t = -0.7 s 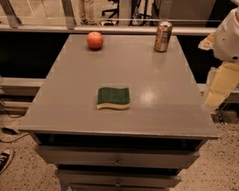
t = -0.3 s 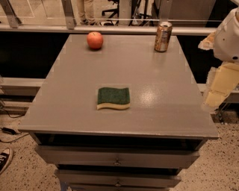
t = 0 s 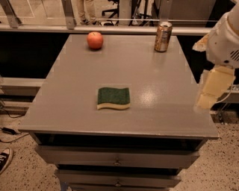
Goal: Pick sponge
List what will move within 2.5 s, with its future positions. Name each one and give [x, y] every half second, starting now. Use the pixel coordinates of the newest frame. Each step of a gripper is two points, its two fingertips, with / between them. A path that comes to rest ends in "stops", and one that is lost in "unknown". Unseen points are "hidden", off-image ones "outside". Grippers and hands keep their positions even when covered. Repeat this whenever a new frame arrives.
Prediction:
green and yellow sponge: [114, 98] [114, 98] [113, 97] [112, 94] [111, 92] [108, 78]
robot gripper: [200, 110]/[194, 48] [163, 117]/[164, 61] [140, 115]/[144, 69] [124, 107]/[129, 76] [109, 100]/[113, 82] [106, 85]/[111, 68]

